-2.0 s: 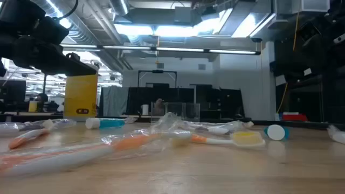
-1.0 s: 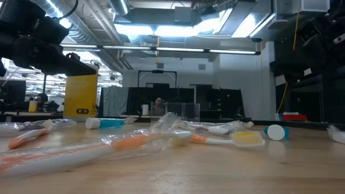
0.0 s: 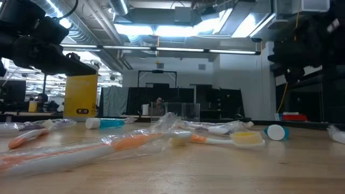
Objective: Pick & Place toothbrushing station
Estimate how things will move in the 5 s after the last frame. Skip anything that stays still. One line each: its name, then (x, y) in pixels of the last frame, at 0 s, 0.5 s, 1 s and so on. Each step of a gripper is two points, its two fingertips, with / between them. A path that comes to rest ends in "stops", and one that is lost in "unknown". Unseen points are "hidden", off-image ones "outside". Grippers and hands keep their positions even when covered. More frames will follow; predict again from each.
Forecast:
wrapped white toothbrush: (340, 135) (340, 135) (340, 135) (340, 135) (340, 135) (340, 135) (340, 135) (336, 135) (326, 136) (232, 73) (198, 57)
small teal mouthwash bottle: (277, 133) (277, 133) (277, 133) (277, 133) (277, 133) (277, 133) (277, 133) (277, 133) (277, 133) (249, 130) (243, 129)
robot's left gripper: (96, 73)/(88, 71) (97, 72)/(90, 73) (102, 26)/(97, 9) outside outside (113, 27)/(120, 15) (113, 24)/(120, 11) (116, 18)/(121, 4) (114, 15)/(118, 0) (114, 14)/outside outside
robot's right gripper: (271, 49)/(267, 57) (271, 13)/(266, 25) outside outside outside outside (333, 124)/outside (313, 129)/(332, 134) (291, 129)/(292, 129) (206, 42)/(206, 42) (190, 33)/(190, 33)

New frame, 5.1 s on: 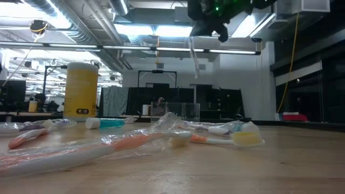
wrapped white toothbrush: (194, 57) (192, 72) (191, 89) (192, 100) (189, 103) stops
small teal mouthwash bottle: (243, 129) (243, 129) (243, 129) (243, 129) (243, 129) (243, 129) (243, 129) (243, 129) (240, 126) (222, 109) (205, 91)
robot's left gripper: outside outside outside outside outside outside (114, 6)/outside (116, 9)/outside outside outside outside
robot's right gripper: (190, 36)/(190, 36) (191, 52)/(191, 52) (190, 69)/(190, 69) (186, 81)/(186, 81) (184, 85)/(186, 86) (192, 69)/(194, 71) (231, 84)/(233, 88) (243, 94)/(249, 99) (242, 121)/(263, 131) (240, 134)/(261, 141) (249, 140)/(258, 142)

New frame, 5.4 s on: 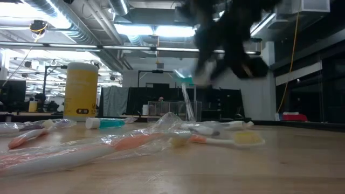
small teal mouthwash bottle: (191, 78) hidden hidden hidden hidden hidden (127, 3) (142, 13) (160, 24) (170, 57) (186, 65)
robot's left gripper: outside outside outside (125, 1)/outside (138, 11)/outside (145, 2)/outside (141, 9)/(142, 6) (141, 30)/(140, 27) (170, 30)/(169, 28) (175, 62)/(174, 60) (189, 70)/(187, 68)
robot's right gripper: (194, 69)/(201, 77) outside outside outside/(139, 8) outside outside outside outside outside outside outside

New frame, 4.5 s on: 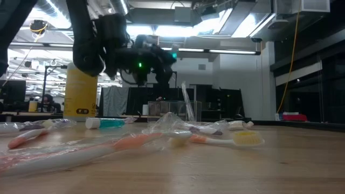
small teal mouthwash bottle: (170, 57) (186, 65) (180, 70) (180, 71) (163, 100) (142, 120) stops
robot's left gripper: (175, 62)/(174, 60) (189, 70)/(187, 68) (185, 74)/(182, 72) (184, 74)/(181, 71) (181, 81)/(177, 77) (181, 79)/(177, 74) (150, 60)/(148, 53) (132, 73)/(137, 70) (131, 102)/(140, 98) (137, 110)/(146, 107) (137, 120)/(146, 118)

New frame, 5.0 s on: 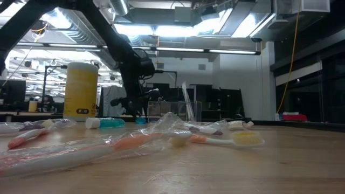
small teal mouthwash bottle: (141, 121) (141, 121) (141, 121) (141, 121) (140, 121) (142, 121) (142, 121) (142, 121) (145, 121) (149, 122) (149, 122)
robot's left gripper: (137, 120)/(146, 118) (133, 120)/(140, 119) (142, 119)/(147, 118) (134, 121)/(144, 120) (131, 123)/(140, 122) (135, 123)/(135, 123) (127, 114)/(131, 114) (123, 108)/(134, 107) (133, 120)/(142, 116) (138, 120)/(147, 116) (139, 118)/(148, 114)

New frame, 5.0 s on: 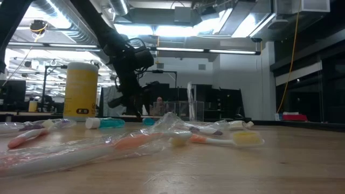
small teal mouthwash bottle: (149, 122) (151, 122) (151, 122) (150, 122) (147, 122) (154, 91) (170, 65) (173, 83) (175, 92) (175, 109) (180, 109)
robot's left gripper: (139, 118)/(148, 114) (144, 121)/(152, 117) (141, 129)/(151, 125) (140, 131)/(148, 128) (140, 130)/(146, 128) (151, 84)/(156, 81) (170, 61)/(174, 59) (172, 79)/(176, 77) (175, 86)/(179, 84) (175, 97)/(184, 93) (175, 72)/(185, 67)

